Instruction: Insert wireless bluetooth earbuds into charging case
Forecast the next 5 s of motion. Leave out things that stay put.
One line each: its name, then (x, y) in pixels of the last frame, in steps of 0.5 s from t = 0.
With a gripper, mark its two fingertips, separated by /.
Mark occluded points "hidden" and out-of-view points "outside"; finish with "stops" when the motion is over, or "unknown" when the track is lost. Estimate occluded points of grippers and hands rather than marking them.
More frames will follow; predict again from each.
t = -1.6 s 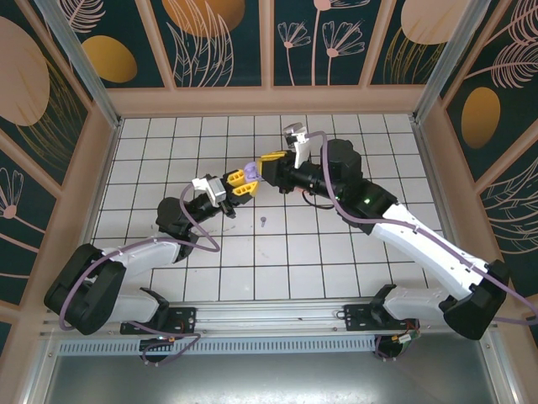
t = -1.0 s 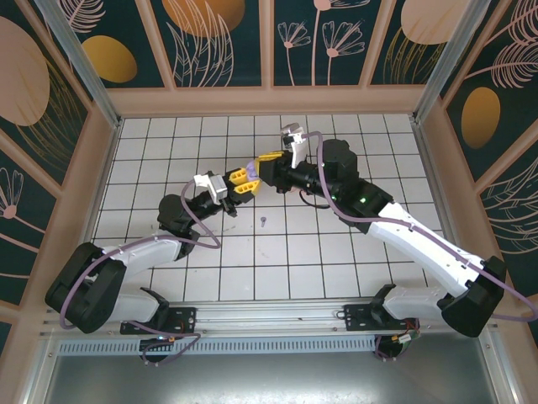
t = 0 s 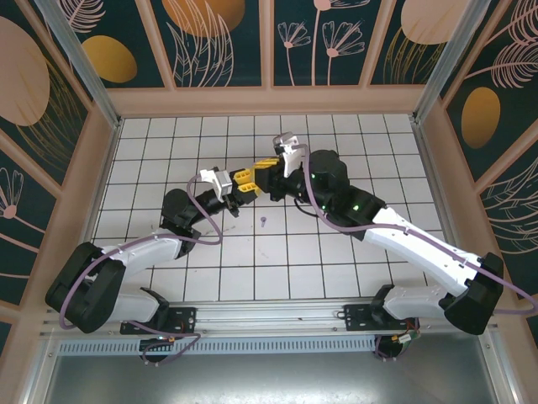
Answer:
robot's right gripper: (253, 167)/(257, 164) (254, 169)/(257, 166) (256, 162)/(260, 159) (260, 162)/(263, 159) (260, 162)/(264, 160) (261, 164)/(264, 162) (259, 169)/(263, 166) (251, 172)/(270, 159) (300, 140)/(326, 137) (280, 154)/(289, 152) (275, 160)/(276, 160)

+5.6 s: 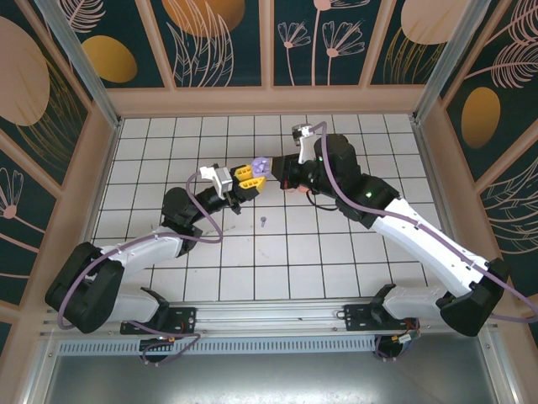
robot's right gripper: (270, 159)/(271, 159) (270, 159)/(272, 159) (269, 158)/(270, 158) (268, 155)/(269, 155) (272, 152)/(273, 152) (269, 155)/(270, 154) (263, 159)/(263, 159) (271, 155)/(285, 151) (264, 170)/(276, 162) (261, 172)/(272, 164) (264, 170)/(270, 166)

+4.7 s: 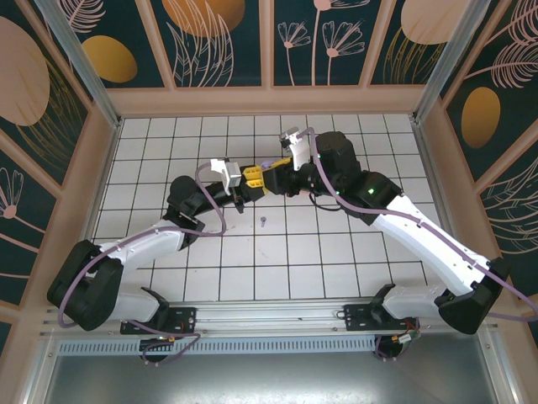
robot's right gripper: (261, 172)/(271, 165) (265, 169)/(269, 166) (276, 152)/(279, 150) (278, 156)/(281, 154) (275, 162)/(278, 161) (273, 165)/(275, 164) (274, 158)/(276, 156) (274, 160)/(277, 159) (271, 161)/(274, 160) (265, 166)/(275, 162) (280, 147)/(301, 141)

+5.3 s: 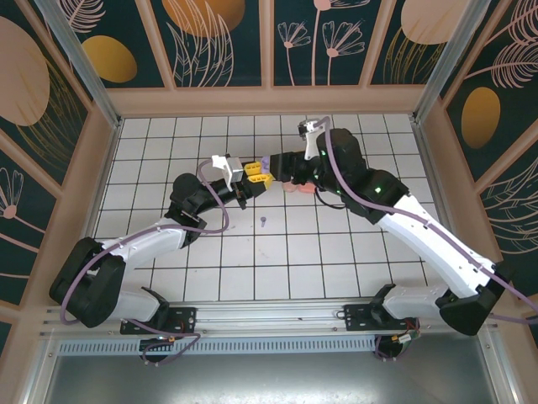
purple charging case: (269, 165) (269, 165) (267, 164) (263, 163) (247, 161) (222, 159) (205, 159) (202, 159) (200, 158) (205, 159) (226, 165)
purple earbud: hidden hidden hidden (264, 162) (249, 160) (223, 158) (205, 157) (202, 157) (200, 157) (205, 158) (226, 163)
robot's left gripper: (270, 167)/(272, 173) (270, 167)/(272, 173) (270, 168)/(272, 173) (269, 166)/(271, 172) (244, 160)/(248, 164) (223, 162)/(228, 165) (206, 161)/(211, 164) (202, 161)/(208, 163) (201, 161)/(207, 163) (203, 162)/(209, 164) (227, 166)/(232, 171)
robot's right gripper: (272, 157)/(293, 152) (270, 161)/(292, 156) (274, 161)/(294, 156) (283, 150)/(304, 145) (291, 178)/(310, 179) (266, 209)/(280, 208) (258, 213)/(271, 213) (259, 218)/(269, 218) (262, 218)/(268, 218) (261, 209)/(266, 208) (265, 167)/(271, 166)

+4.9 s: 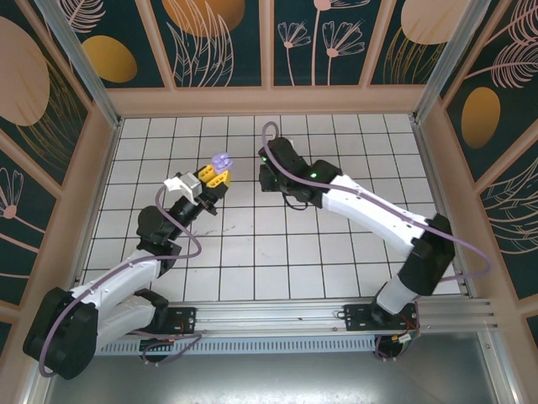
purple charging case: (221, 163) (246, 171) (254, 173) (254, 173) (254, 174) (255, 174) (256, 174) hidden hidden (259, 169) (260, 171)
purple earbud: (221, 162) (246, 171) hidden hidden hidden hidden hidden hidden hidden (261, 167) (263, 169)
robot's left gripper: (222, 165)/(226, 169) (249, 174)/(251, 179) (257, 175)/(259, 180) (257, 175)/(259, 181) (256, 175)/(259, 181) (257, 176)/(260, 181) (258, 176)/(260, 181) (258, 177)/(261, 182) (259, 173)/(261, 178) stops
robot's right gripper: (265, 173)/(270, 173) (259, 156)/(265, 153) (254, 158)/(260, 155) (255, 161)/(261, 158) (255, 161)/(261, 158) (256, 163)/(261, 160) (256, 166)/(261, 163) (251, 168)/(256, 164) (240, 167)/(261, 153) (270, 136)/(290, 131) (269, 140)/(271, 140)

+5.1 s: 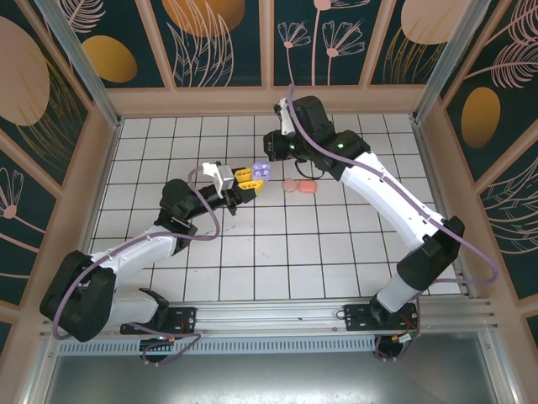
purple charging case: (261, 172) (266, 174) (267, 168) (272, 169) (272, 173) (266, 177) stops
robot's left gripper: (261, 174)/(263, 179) (267, 179)/(269, 184) (266, 167)/(269, 172) (272, 168)/(276, 168) (273, 174)/(276, 173) (266, 176)/(270, 175) (255, 173)/(268, 170) (233, 164)/(256, 159) (200, 139)/(228, 136) (162, 160)/(196, 159) (142, 181)/(173, 175)
robot's right gripper: (266, 141)/(267, 141) (274, 166)/(275, 165) (312, 173)/(315, 173) (317, 198)/(327, 199) (320, 198)/(330, 200) (323, 195)/(335, 197) (323, 192)/(338, 195) (323, 188)/(346, 192) (336, 181)/(363, 188) (395, 162)/(422, 182) (391, 177)/(418, 192)

